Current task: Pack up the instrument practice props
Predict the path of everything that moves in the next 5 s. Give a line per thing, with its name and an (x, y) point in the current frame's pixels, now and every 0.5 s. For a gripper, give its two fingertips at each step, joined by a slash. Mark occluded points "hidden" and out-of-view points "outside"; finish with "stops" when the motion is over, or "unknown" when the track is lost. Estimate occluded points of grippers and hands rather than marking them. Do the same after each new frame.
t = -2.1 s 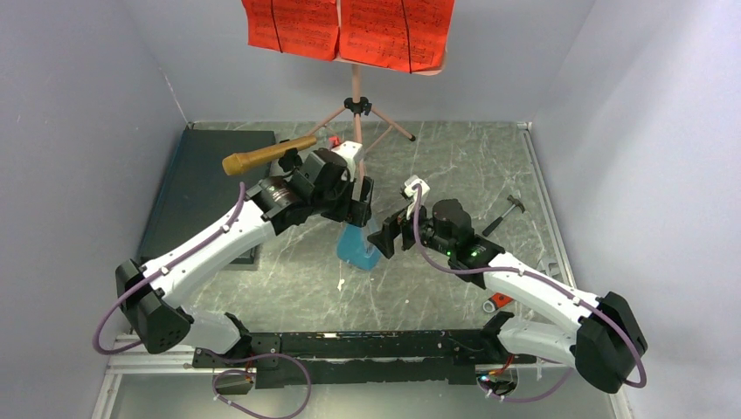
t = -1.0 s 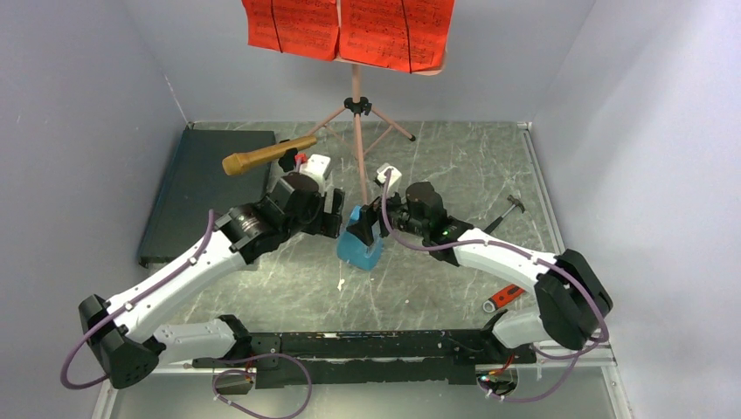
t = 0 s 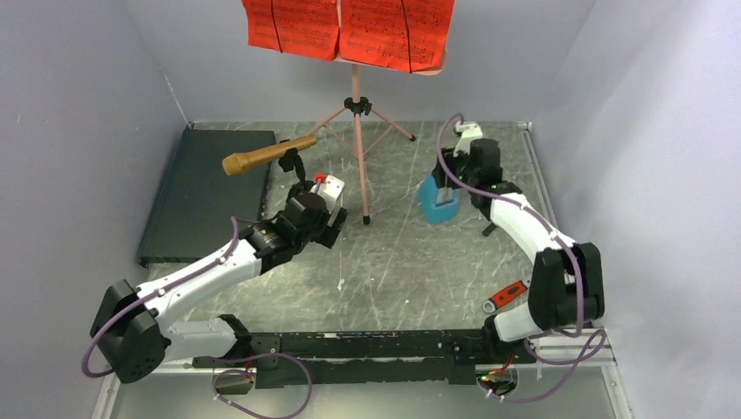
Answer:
blue metronome: (440, 196) (482, 167) (502, 154) stops
gold microphone: (267, 155) (267, 155) (267, 155) (267, 155) (267, 155) (267, 155) (266, 157) (266, 166) (286, 186) (309, 214) (326, 221)
black round-base microphone stand: (301, 182) (301, 182) (301, 182) (301, 182) (301, 182) (301, 182) (299, 183) (301, 190) (316, 209) (329, 225) (343, 225)
robot's left gripper: (303, 210)/(333, 226) (303, 210)/(332, 225) (296, 209)/(327, 222) (282, 184)/(316, 193) (262, 149)/(298, 157) (257, 143)/(288, 153) (264, 146)/(291, 159) (274, 158)/(287, 164) (293, 176)/(307, 181) (310, 204)/(326, 204) (325, 208)/(341, 208)
robot's right gripper: (435, 173)/(453, 170) (495, 136)/(513, 139) (496, 127)/(524, 132) (497, 131)/(529, 135) (446, 170)/(478, 169) (436, 187)/(465, 186) (432, 190)/(461, 187) (430, 191)/(458, 189) (413, 195)/(440, 188) (391, 205)/(416, 192) (379, 210)/(403, 194)

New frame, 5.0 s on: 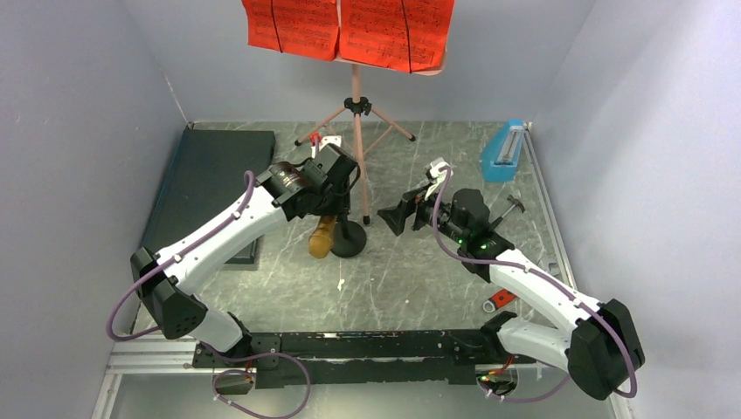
black round-base microphone stand: (344, 225) (345, 225) (345, 226) (347, 227) (350, 231) (354, 235) stops
robot's left gripper: (325, 207)/(344, 207) (323, 200)/(353, 204) (329, 200)/(357, 207) (335, 206)/(350, 211) (339, 213)/(354, 218) (340, 214)/(354, 219) (339, 217)/(352, 224) (340, 219)/(353, 225) (339, 216)/(353, 223) stops
robot's right gripper: (379, 210)/(403, 194) (374, 221)/(395, 203) (367, 233)/(386, 212) (362, 237)/(381, 213) (348, 234)/(364, 211) (342, 224)/(346, 217) (342, 230)/(346, 222) (345, 234)/(349, 226) (349, 254)/(359, 237) (356, 236)/(374, 213) (344, 243)/(366, 212)

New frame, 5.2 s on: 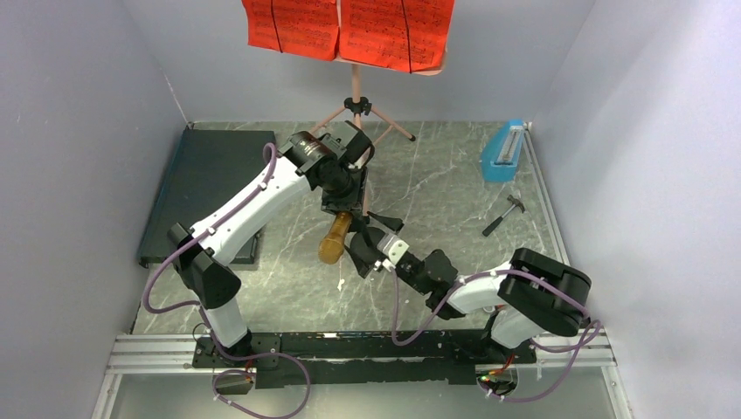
gold microphone: (342, 225) (348, 227) (360, 234) (374, 238) (382, 233) (385, 231) (385, 230) (392, 232) (398, 235) (399, 234) (395, 225)
black round-base microphone stand: (360, 234) (364, 234) (370, 234) (375, 237) (375, 242) stops
robot's left gripper: (344, 216)/(360, 217) (354, 216)/(369, 217) (356, 212)/(379, 214) (346, 186)/(378, 198) (354, 189)/(367, 224) (381, 203)/(381, 237) (395, 223)/(391, 251) (400, 231)/(397, 244) (406, 235)/(406, 250) (406, 232)/(407, 247) (405, 226)/(407, 241)
robot's right gripper: (342, 244)/(365, 213) (345, 234)/(366, 212) (357, 230)/(370, 217) (366, 237)/(377, 223) (373, 241)/(381, 226) (371, 243)/(379, 227) (370, 242)/(377, 226) (370, 244)/(387, 219) (375, 246)/(395, 220) (379, 244)/(399, 220) (383, 243)/(404, 219)

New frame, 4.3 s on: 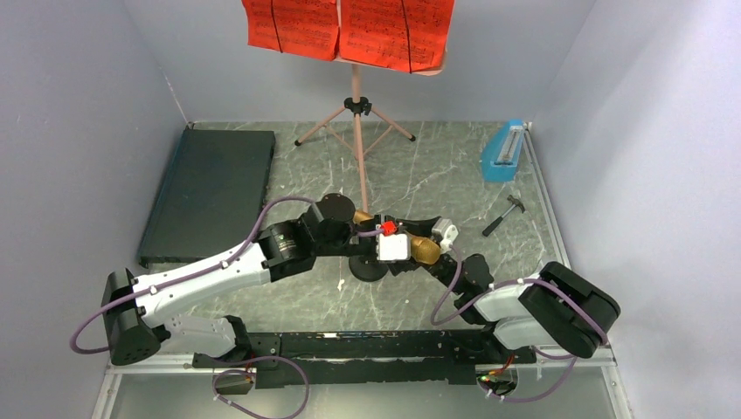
gold microphone: (401, 237) (397, 229) (392, 219) (391, 216) (392, 216) (392, 216) (392, 216) (391, 215) (382, 205) (370, 190) (358, 176)
robot's left gripper: (404, 231)/(405, 247) (407, 230)/(408, 245) (393, 208)/(399, 222) (393, 207)/(399, 221) (394, 209)/(400, 223) (395, 210)/(401, 223) (395, 209)/(401, 222) (395, 209)/(401, 223) (393, 209)/(399, 222) (384, 196)/(390, 209) (358, 166)/(366, 177)
robot's right gripper: (375, 245)/(395, 220) (382, 243)/(402, 220) (395, 233)/(420, 208) (391, 229)/(416, 203) (383, 240)/(400, 210) (375, 241)/(385, 212) (375, 238)/(380, 220) stops

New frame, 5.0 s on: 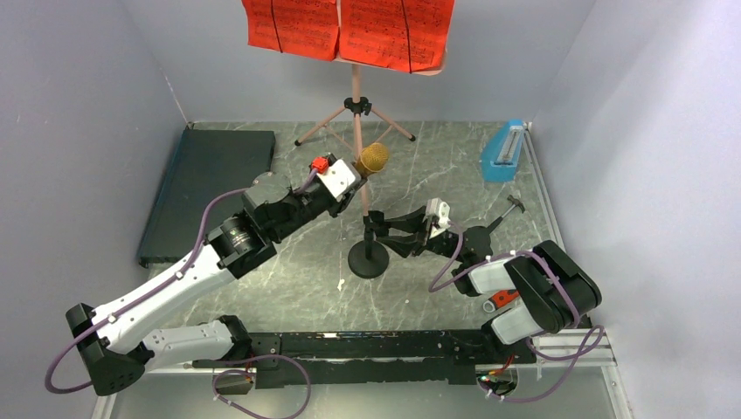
gold microphone: (358, 176) (356, 176) (361, 152) (364, 142) (358, 137) (400, 139) (463, 166) (504, 185) (508, 184) (505, 190) (505, 192)
robot's left gripper: (357, 166)/(366, 178) (356, 168)/(365, 179) (356, 135)/(368, 143) (358, 129)/(369, 131) (354, 135)/(365, 135) (286, 140)/(322, 144) (254, 169)/(294, 174) (235, 171)/(276, 172) (225, 174)/(266, 173) stops
robot's right gripper: (376, 236)/(380, 223) (377, 234)/(389, 201) (385, 199)/(406, 168) (357, 198)/(376, 166) (364, 181)/(371, 173) (399, 182)/(409, 177) (452, 201)/(463, 205) (481, 205)/(489, 213) (485, 186)/(490, 194) (484, 199)/(489, 207) (481, 191)/(495, 209)

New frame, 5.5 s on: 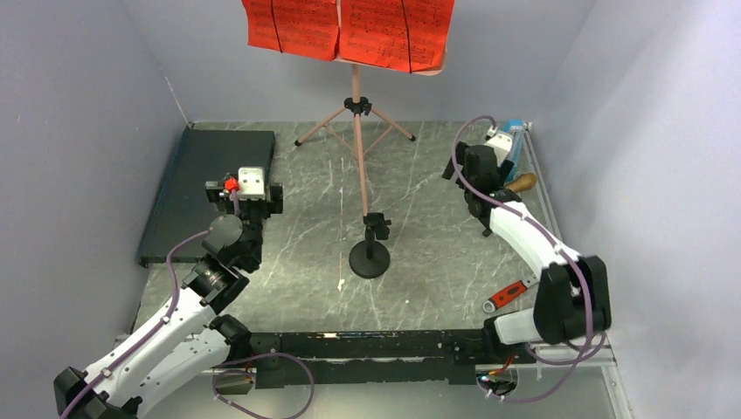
black round-base microphone stand: (369, 248) (369, 248) (369, 248) (373, 245) (396, 224) (443, 181) (467, 168) stops
robot's left gripper: (229, 176)/(269, 176) (228, 175)/(268, 175) (228, 174)/(267, 175) (235, 175)/(273, 177) (230, 174)/(269, 175) (228, 174)/(268, 175) (226, 174)/(265, 175) (232, 172)/(271, 175) (256, 170)/(292, 176) (245, 181)/(282, 188) (247, 195)/(282, 202)
robot's right gripper: (455, 166)/(485, 179) (397, 193)/(427, 174) (375, 231)/(392, 203) (369, 228)/(375, 216) (393, 199)/(399, 193) (450, 153)/(460, 151) (475, 141)/(486, 140) (473, 133)/(503, 131) (408, 137)/(434, 125) (363, 145)/(381, 136) (354, 138)/(369, 130)

